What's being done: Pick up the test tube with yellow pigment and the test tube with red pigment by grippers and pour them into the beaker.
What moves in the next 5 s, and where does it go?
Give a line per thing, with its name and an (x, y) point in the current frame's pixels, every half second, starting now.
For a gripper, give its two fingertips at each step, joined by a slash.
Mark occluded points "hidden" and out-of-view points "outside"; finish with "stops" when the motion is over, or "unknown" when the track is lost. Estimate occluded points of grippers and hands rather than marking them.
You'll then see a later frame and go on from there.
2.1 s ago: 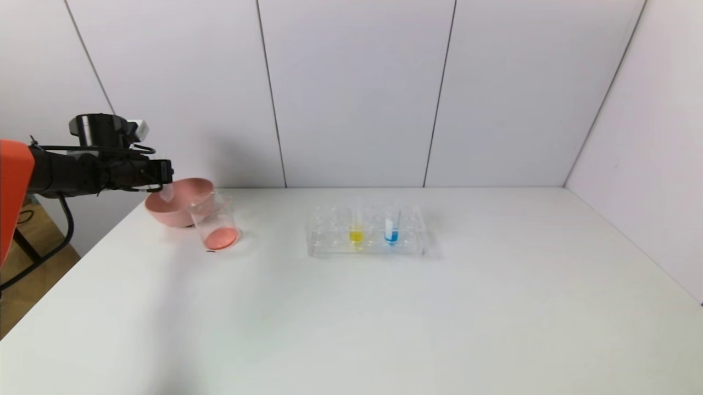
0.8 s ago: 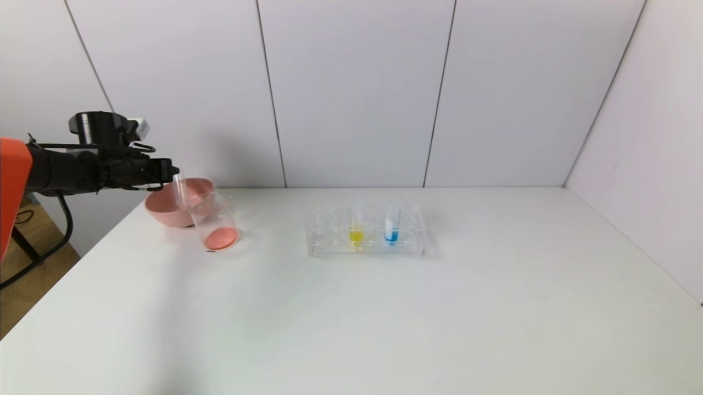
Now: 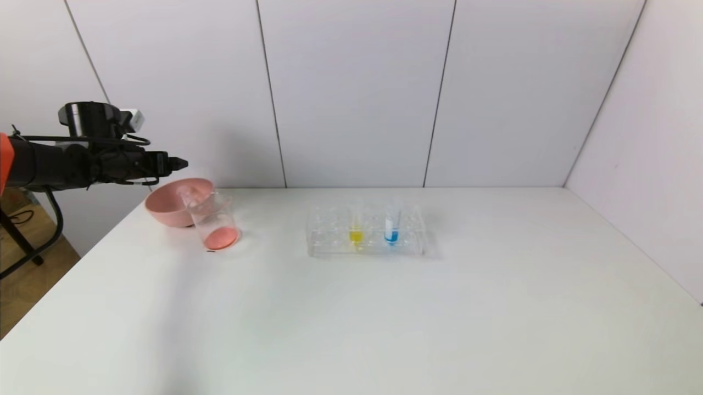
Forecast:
robot's left gripper: (141, 164)/(183, 163) (134, 143)/(180, 142) (116, 134)/(170, 135) (107, 134)/(168, 138) (126, 163)/(184, 175) (155, 193)/(209, 215) (197, 194)/(246, 216) (243, 200)/(287, 216) (281, 205)/(323, 220) (305, 214)/(349, 229) (324, 208)/(368, 221)

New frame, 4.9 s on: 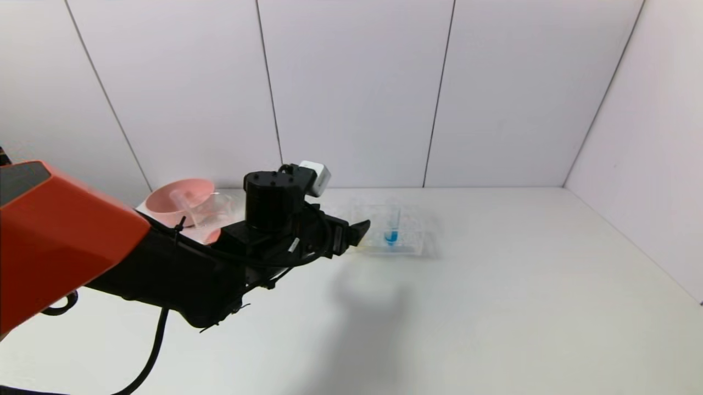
robot's left gripper: (320, 209)/(365, 222) (325, 207)/(369, 218) (330, 203)/(374, 211) (333, 204)/(378, 210) (335, 207)/(380, 212) (336, 207)/(380, 212) (346, 212)/(371, 215) (353, 213)/(363, 215) (353, 208)/(363, 209) (354, 196)/(364, 197) (350, 184)/(361, 185)

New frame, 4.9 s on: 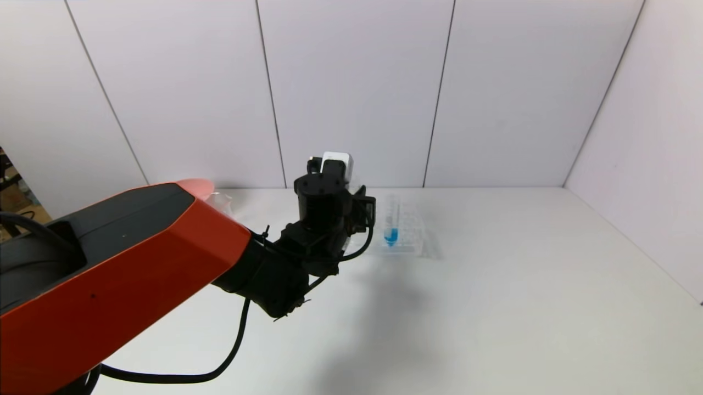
test tube with yellow pigment: hidden (349, 185) (337, 172) (308, 162) (268, 154) (228, 153) (188, 152) (171, 156) (155, 161) (145, 165) (153, 172)
robot's left gripper: (351, 188)/(362, 189) (345, 172)/(357, 173) (334, 155)/(346, 157) (307, 146)/(319, 149) (264, 144)/(277, 146) (226, 142)/(238, 144) (178, 138)/(190, 139) (141, 142)/(153, 143) (133, 147)/(146, 147) (139, 156)/(151, 156) (152, 164)/(163, 164)

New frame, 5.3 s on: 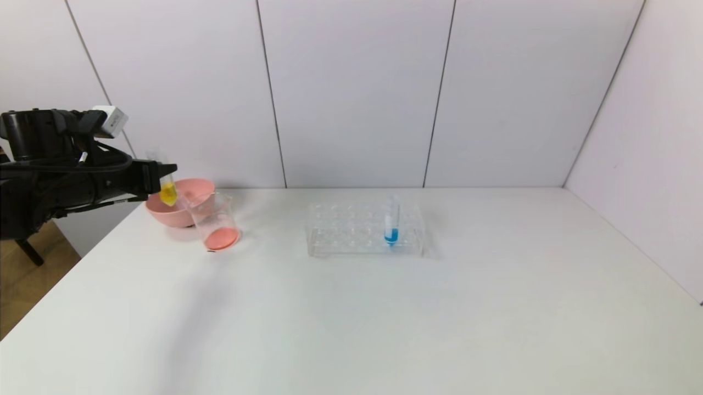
test tube with yellow pigment: (161, 178) (152, 180) (149, 181) (149, 182) (149, 184) (149, 187) (150, 189) (153, 188) stops
robot's left gripper: (161, 166)/(171, 167) (151, 171)/(160, 173) (150, 175)/(158, 180) (150, 174)/(157, 180) (156, 178)/(161, 186) (159, 181)/(163, 189) (158, 181)/(162, 190) (159, 180)/(163, 189) stops

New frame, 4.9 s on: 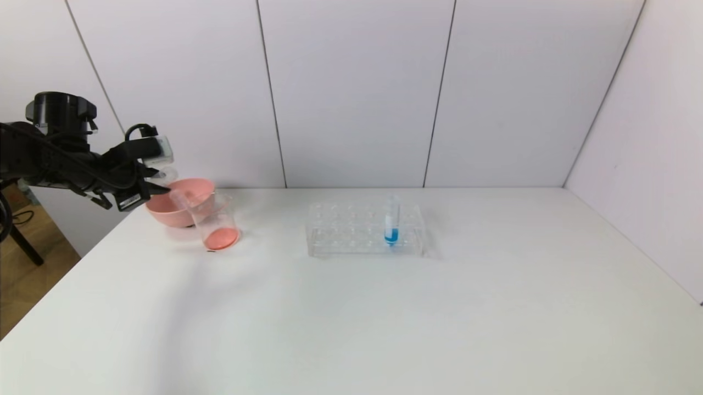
robot's left gripper: (163, 178)/(166, 188) (168, 175)/(171, 185) (170, 173)/(172, 183) (174, 175)/(176, 185) (176, 179)/(178, 189) (176, 183)/(177, 193) (176, 181)/(178, 191) (177, 186)/(177, 196) (171, 187)/(171, 197) stops

